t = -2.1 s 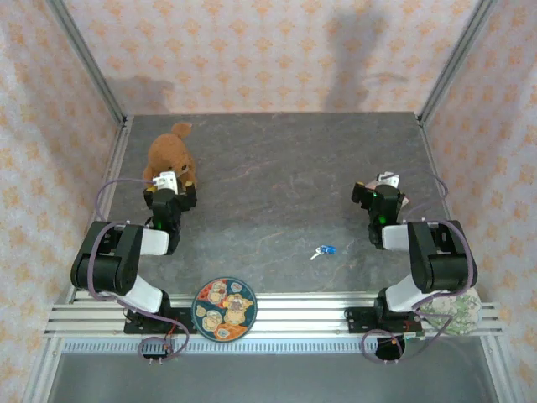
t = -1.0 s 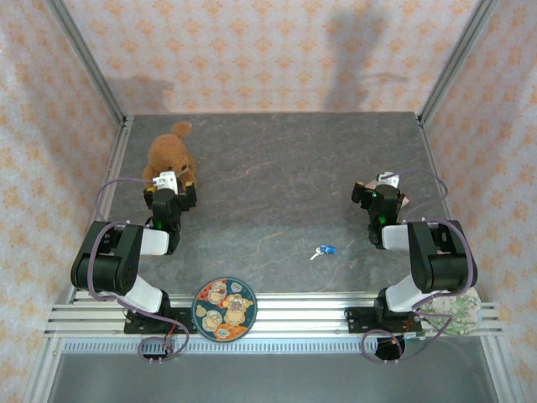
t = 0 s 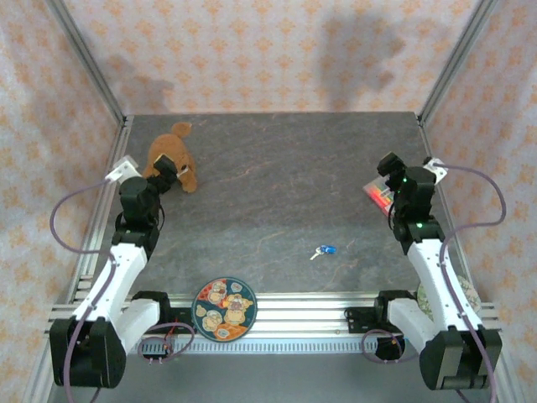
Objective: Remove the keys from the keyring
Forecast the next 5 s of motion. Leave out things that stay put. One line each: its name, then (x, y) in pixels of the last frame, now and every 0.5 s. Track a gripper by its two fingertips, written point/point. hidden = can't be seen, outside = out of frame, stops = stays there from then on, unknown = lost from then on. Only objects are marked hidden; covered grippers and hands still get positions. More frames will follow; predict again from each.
keyring with keys and blue tags: (324, 251) (324, 251) (324, 251) (324, 251) (324, 251) (325, 249) (322, 244) (322, 245) (321, 246) (316, 229) (310, 209)
robot's left gripper: (138, 175)/(162, 157) (186, 189)/(201, 179) (226, 225)/(241, 220) (232, 228)/(248, 224) (231, 231)/(247, 226) (231, 230)/(247, 226) (232, 230)/(248, 225) (237, 232)/(252, 228) (243, 235)/(257, 233) (242, 233)/(257, 231) (239, 228)/(255, 227)
robot's right gripper: (393, 158)/(416, 179) (366, 196)/(380, 206) (337, 237)/(352, 243) (324, 245)/(335, 248) (322, 247)/(332, 250) (325, 246)/(325, 246) (319, 234)/(324, 235) (319, 241)/(329, 244) (318, 244)/(325, 246) (321, 244)/(321, 244) (318, 212)/(318, 212)

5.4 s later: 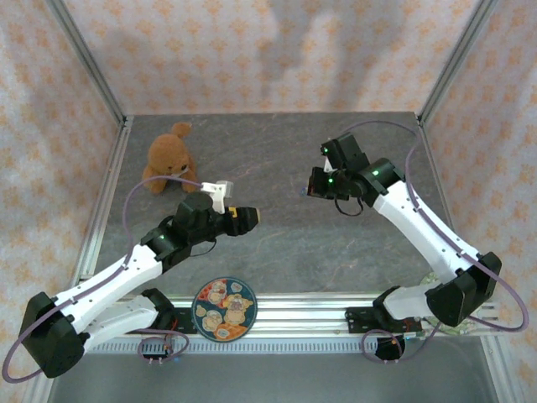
keyring with keys and blue tags: (305, 192) (294, 179) (283, 181) (280, 180) (277, 179) stops
robot's left gripper: (242, 211)/(258, 212) (249, 195)/(264, 200) (261, 188)/(277, 197) (271, 178)/(282, 187) (278, 182)/(284, 187) (275, 187)/(279, 191) (267, 182)/(277, 191) (272, 180)/(282, 189) (277, 182)/(282, 187) (272, 186)/(276, 189) (269, 185)/(276, 191)
robot's right gripper: (312, 187)/(312, 187) (298, 175)/(298, 175) (288, 175)/(288, 175) (282, 176)/(282, 176) stops

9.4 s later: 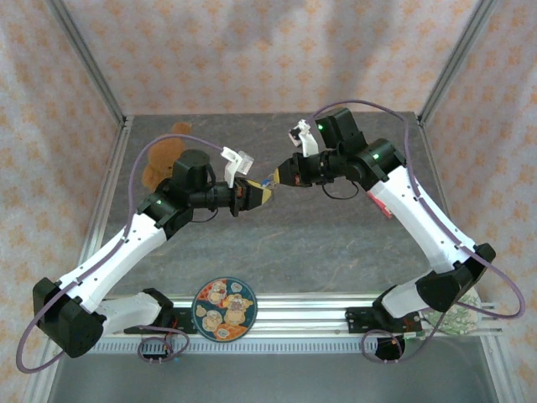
keyring with keys and blue tags: (269, 183) (268, 182) (267, 181) (271, 179) (274, 178) (279, 173) (281, 165) (279, 161) (278, 161) (276, 163) (270, 158)
robot's left gripper: (269, 192)/(270, 193) (269, 193)/(269, 193) (267, 186)/(267, 186) (268, 187)/(268, 187) (271, 185)/(271, 185) (281, 182)/(281, 182) (284, 174)/(284, 174) (279, 168)/(279, 168) (277, 170)/(277, 170) (274, 172)/(274, 172) (272, 168)/(272, 168)
robot's right gripper: (277, 178)/(277, 178) (276, 178)/(276, 178) (277, 180)/(288, 180) (298, 176)/(317, 175) (296, 175)/(314, 176) (282, 177)/(287, 168) (275, 180)/(275, 172) (279, 176)/(279, 173) (282, 171)/(282, 171) (283, 173)/(283, 173) (279, 174)/(282, 170)

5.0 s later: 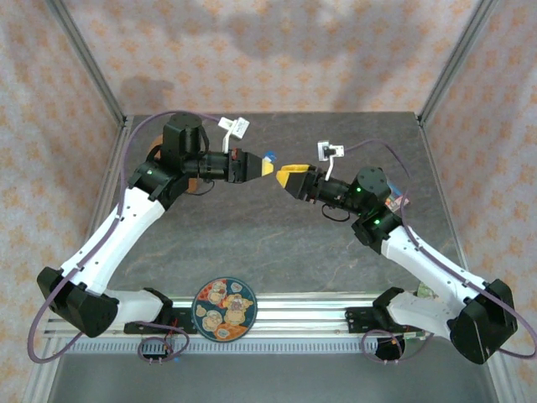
keyring with keys and blue tags: (270, 158) (271, 149) (272, 145) (273, 143) (271, 142) (269, 141) (267, 147) (266, 161) (266, 175) (275, 187) (281, 196)
robot's left gripper: (272, 168)/(272, 168) (273, 160)/(273, 160) (275, 152)/(275, 152) (275, 150)/(275, 150) (271, 150)/(272, 150) (269, 149)/(269, 149) (268, 149)/(268, 149) (263, 164)/(263, 164) (254, 182)/(255, 182) (236, 197)/(244, 200) (244, 192)/(252, 198)
robot's right gripper: (278, 174)/(282, 170) (275, 158)/(279, 153) (271, 159)/(266, 153) (272, 156)/(269, 153) (272, 155)/(270, 153) (272, 153)/(271, 152) (272, 152)/(272, 152) (279, 159)/(279, 159) (281, 172)/(281, 172) (288, 179)/(288, 179) (289, 184)/(289, 184)

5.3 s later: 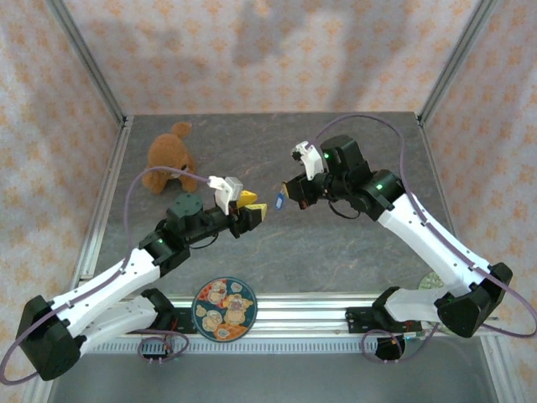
keyring with keys and blue tags: (281, 197) (278, 200) (276, 200) (276, 201) (268, 200) (270, 204) (272, 203) (274, 200) (275, 199) stops
robot's left gripper: (257, 196)/(266, 206) (270, 193)/(280, 206) (273, 192)/(279, 200) (276, 196)/(277, 197) (267, 197)/(267, 197) (258, 194)/(265, 203) (263, 194)/(271, 206) (271, 195)/(274, 199) (273, 196)/(273, 196) (269, 190)/(276, 201) (273, 191)/(280, 201)
robot's right gripper: (286, 187)/(286, 187) (282, 191)/(282, 191) (279, 196)/(279, 196) (278, 194)/(279, 194) (274, 194)/(274, 194) (278, 193)/(278, 193) stops

